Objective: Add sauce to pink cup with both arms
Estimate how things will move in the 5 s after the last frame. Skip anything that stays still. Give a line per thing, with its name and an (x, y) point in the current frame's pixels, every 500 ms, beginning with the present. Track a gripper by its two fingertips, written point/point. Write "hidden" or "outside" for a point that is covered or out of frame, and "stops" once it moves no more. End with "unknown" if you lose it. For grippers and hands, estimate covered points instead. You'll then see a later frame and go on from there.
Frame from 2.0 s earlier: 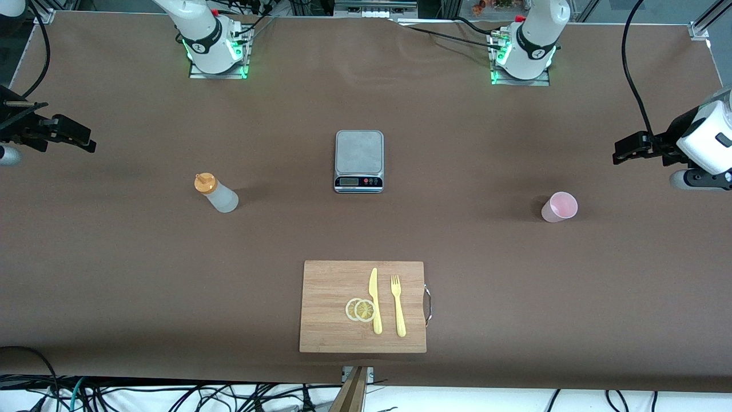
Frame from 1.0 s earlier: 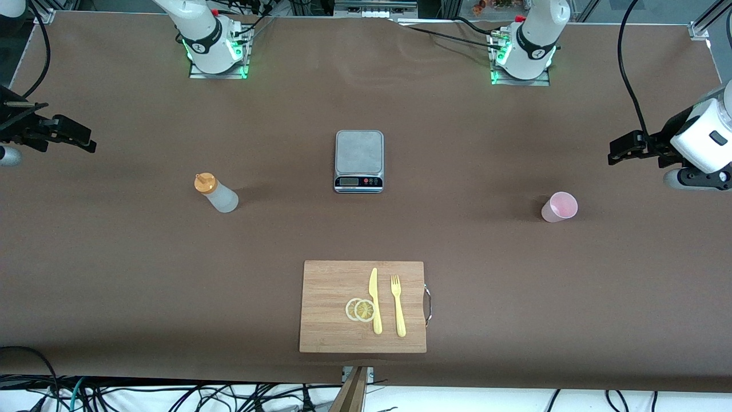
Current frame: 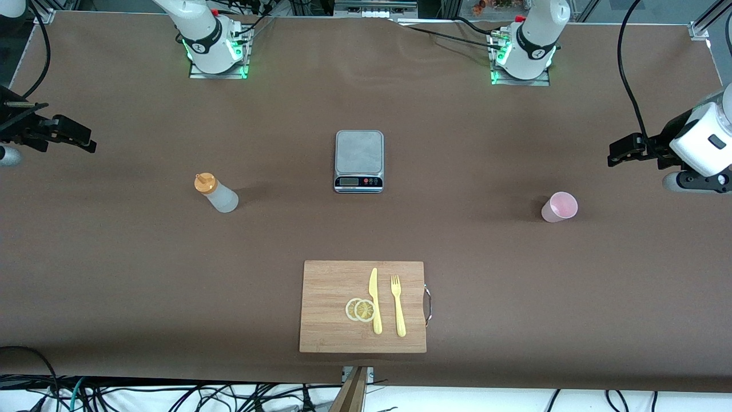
pink cup: (559, 207) (559, 207) (559, 207) (559, 207) (559, 207) (559, 207) (559, 207) (559, 207) (544, 205) (498, 199) (439, 178)
robot's left gripper: (611, 162)/(657, 164) (612, 170)/(656, 170) (611, 177)/(652, 181) (599, 192)/(635, 196) (582, 199)/(614, 201) (572, 204)/(603, 206) (566, 205)/(594, 207) (569, 206)/(578, 207) (557, 206)/(558, 206) (508, 203)/(510, 203) (447, 178)/(448, 179)

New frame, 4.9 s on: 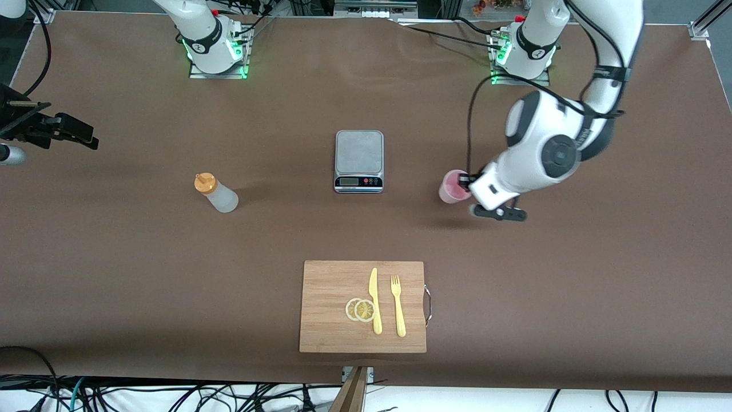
pink cup: (455, 187) (400, 158) (374, 147) (366, 145) stops
robot's left gripper: (465, 187)/(466, 187) (412, 158)/(413, 158) (385, 146)/(386, 146) (377, 144)/(378, 144) (371, 146)/(376, 145) (364, 147)/(391, 143) (407, 162)/(444, 160) (501, 185)/(541, 180) (588, 176)/(630, 176) (603, 163)/(645, 165) (601, 153)/(644, 155)
robot's right gripper: (50, 145)/(94, 145) (50, 145)/(94, 145) (50, 144)/(94, 145) (50, 144)/(94, 145) (50, 144)/(94, 145) (50, 144)/(94, 145) (52, 145)/(96, 146) (63, 143)/(106, 139) (80, 149)/(116, 130) (99, 171)/(119, 141) (137, 200)/(140, 168)

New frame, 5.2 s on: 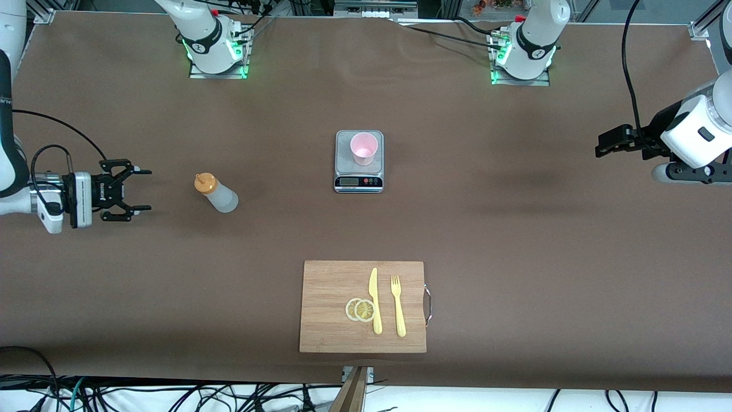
sauce bottle with orange cap: (217, 193) (217, 193) (217, 193) (217, 193) (219, 196) (219, 198) (221, 198) (251, 185) (285, 171) (311, 159) (315, 155)
robot's right gripper: (151, 206)/(151, 173) (179, 210)/(175, 177) (206, 209)/(200, 180) (216, 209)/(211, 181) (230, 205)/(226, 185) (231, 202)/(227, 186) (231, 205)/(227, 188) (259, 198)/(254, 178) (288, 181)/(285, 167) (311, 169)/(308, 156) (310, 164)/(308, 152)

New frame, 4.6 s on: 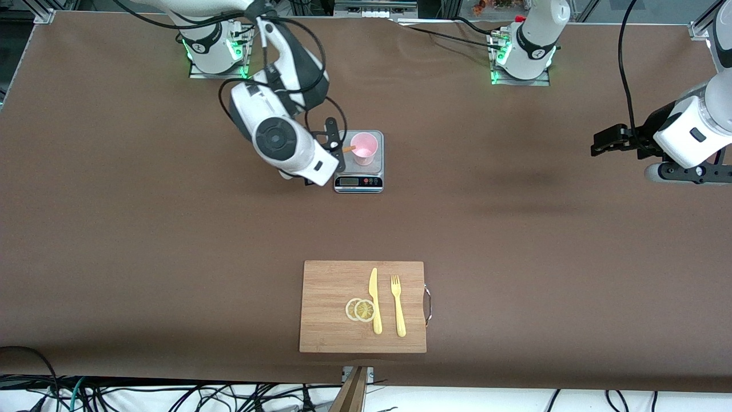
sauce bottle with orange cap: (313, 158) (315, 155) (317, 151) (318, 148) (317, 147) (317, 147) (319, 146) (320, 146) (311, 150) (293, 159) (267, 169)
robot's right gripper: (312, 167)/(310, 154) (309, 164)/(307, 152) (314, 158)/(313, 147) (310, 156)/(310, 145) (309, 154)/(309, 144) (309, 155)/(309, 145) (313, 153)/(313, 141) (318, 153)/(318, 141) (309, 157)/(309, 145) (289, 170)/(287, 157) (266, 180)/(264, 168)

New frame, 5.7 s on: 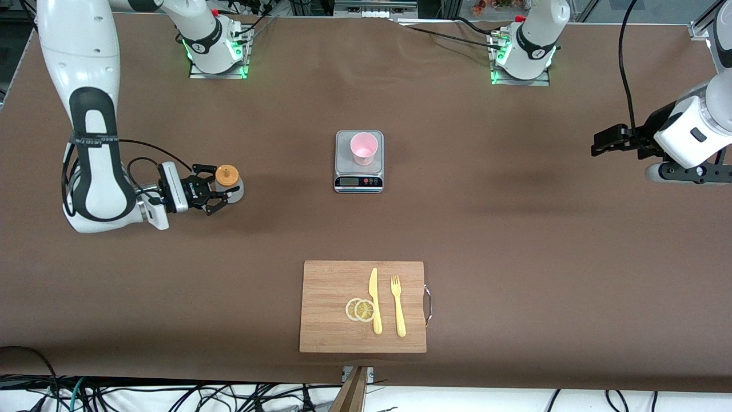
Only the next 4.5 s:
sauce bottle with orange cap: (230, 184) (220, 190) (211, 196) stops
robot's right gripper: (240, 187)/(236, 176) (227, 194)/(223, 184) (220, 203)/(211, 178) (178, 204)/(171, 174) (145, 216)/(141, 182) (144, 218)/(151, 188) (107, 204)/(128, 175) (82, 175)/(118, 156) (83, 152)/(124, 147) (71, 152)/(112, 153)

